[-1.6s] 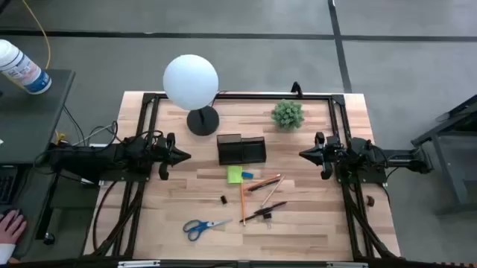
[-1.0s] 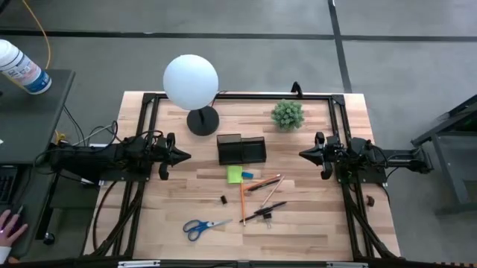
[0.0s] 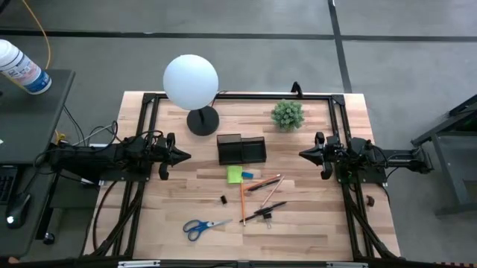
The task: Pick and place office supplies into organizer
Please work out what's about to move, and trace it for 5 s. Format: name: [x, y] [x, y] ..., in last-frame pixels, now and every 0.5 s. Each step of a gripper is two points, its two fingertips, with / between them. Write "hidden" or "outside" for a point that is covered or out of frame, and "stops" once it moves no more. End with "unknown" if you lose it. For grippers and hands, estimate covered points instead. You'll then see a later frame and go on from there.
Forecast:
robot's left gripper: [191, 157]/[191, 157] [191, 157]/[191, 157] [191, 157]/[191, 157] [191, 157]/[191, 157] [191, 157]/[191, 157] [191, 157]/[191, 157] [191, 157]/[191, 157] [191, 157]/[191, 157] [191, 157]/[191, 157] [191, 156]/[191, 156] [188, 147]/[188, 147]
robot's right gripper: [299, 154]/[299, 154] [299, 154]/[299, 154] [299, 154]/[299, 154] [299, 154]/[299, 154] [299, 154]/[299, 154] [299, 154]/[299, 154] [299, 154]/[299, 154] [299, 154]/[299, 154] [299, 154]/[299, 154] [302, 139]/[302, 139] [306, 131]/[306, 131]

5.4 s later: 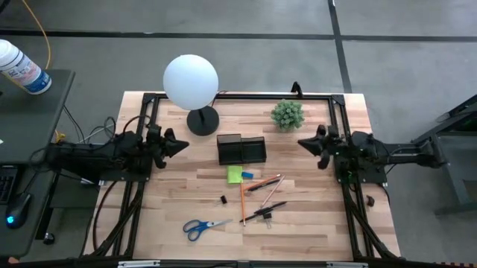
robot's left gripper: [190, 145]/[190, 145] [201, 140]/[201, 140] [205, 151]/[205, 151] [202, 161]/[202, 161] [196, 172]/[196, 172] [187, 191]/[187, 191] [177, 219]/[177, 219] [184, 227]/[184, 227] [183, 230]/[183, 230] [184, 232]/[184, 232] [194, 236]/[194, 236]
robot's right gripper: [297, 143]/[297, 143] [281, 150]/[281, 150] [260, 160]/[260, 160] [243, 174]/[243, 174] [247, 194]/[247, 194] [249, 205]/[249, 205] [254, 199]/[254, 199] [258, 203]/[258, 203] [265, 201]/[265, 201] stops

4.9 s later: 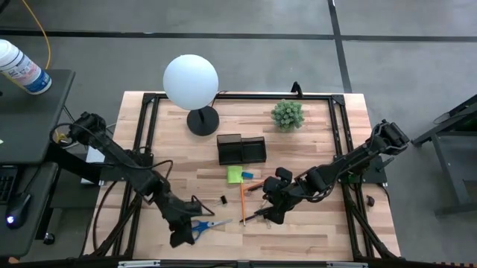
robot's left gripper: [195, 242]/[195, 242] [196, 238]/[196, 238] [194, 232]/[194, 232] [193, 239]/[193, 239] [194, 228]/[195, 233] [192, 224]/[194, 235] [190, 226]/[192, 234] [191, 226]/[194, 236] [193, 226]/[196, 235] [190, 226]/[192, 234] [189, 226]/[192, 234]

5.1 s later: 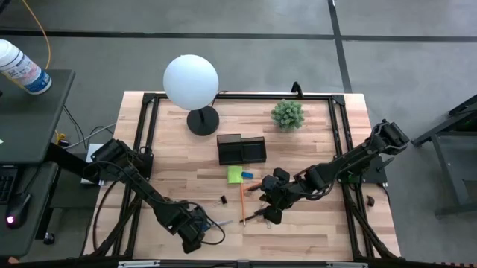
blue-handled scissors: [203, 228] [203, 229] [203, 232] [203, 232] [203, 233] [203, 233] [203, 233] [203, 233] [202, 237] [204, 237] [201, 216]
robot's left gripper: [189, 227]/[191, 233] [190, 231]/[190, 233] [190, 234]/[190, 235] [188, 234]/[188, 234] [186, 233]/[186, 234] [186, 231]/[188, 235] [184, 229]/[187, 236] [185, 231]/[187, 236] [184, 232]/[184, 233] [187, 234]/[187, 234] [187, 221]/[187, 221]
robot's right gripper: [260, 199]/[260, 199] [260, 198]/[260, 198] [262, 201]/[262, 201] [272, 191]/[272, 191] [273, 190]/[273, 190] [273, 191]/[273, 191] [271, 191]/[271, 191] [271, 191]/[271, 191] [271, 189]/[271, 189] [272, 189]/[272, 189] [287, 185]/[287, 185]

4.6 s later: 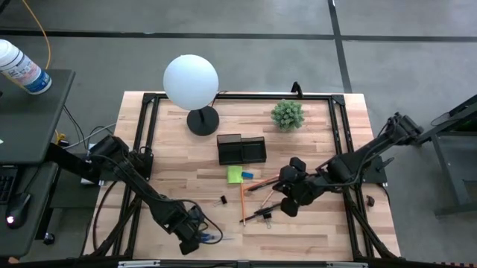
blue-handled scissors: [204, 237] [200, 211] [197, 184] [207, 157] [209, 155] [209, 154] [209, 153] [209, 148] [210, 146] [210, 144] [209, 141]
robot's left gripper: [188, 233]/[188, 233] [190, 217]/[190, 217] [181, 181]/[181, 181] [185, 156]/[185, 156] [187, 153]/[187, 153] [187, 146]/[187, 146] [189, 148]/[189, 148] [189, 146]/[189, 146] [191, 146]/[191, 146] [189, 140]/[189, 140] [189, 138]/[189, 138]
robot's right gripper: [273, 189]/[273, 189] [289, 184]/[289, 184] [292, 187]/[292, 187] [288, 189]/[288, 189] [286, 187]/[286, 187] [284, 182]/[284, 182] [277, 180]/[277, 180] stops

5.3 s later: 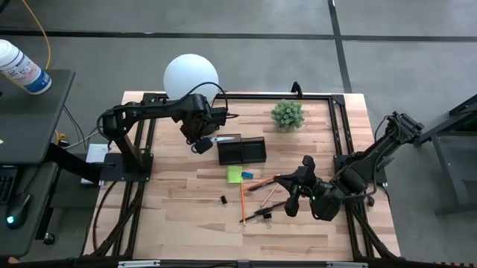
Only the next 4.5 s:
blue-handled scissors: [209, 141] [210, 142] [211, 143] [204, 144] [195, 145] [188, 146] hidden [188, 146] stops
robot's left gripper: [189, 139]/[189, 139] [191, 139]/[191, 139] [192, 140]/[192, 140] [192, 140]/[194, 142] [194, 142]/[196, 143] [202, 155]/[203, 157] [201, 169]/[202, 172] [201, 177]/[202, 180] [201, 186]/[202, 188] [194, 194]/[195, 197]
robot's right gripper: [274, 178]/[274, 178] [274, 178]/[274, 178] [274, 178]/[274, 178] [274, 178]/[274, 178] [274, 179]/[274, 179] [273, 183]/[273, 183] [264, 192]/[264, 192] [262, 193]/[262, 193] [262, 193]/[262, 193] [259, 196]/[259, 196]

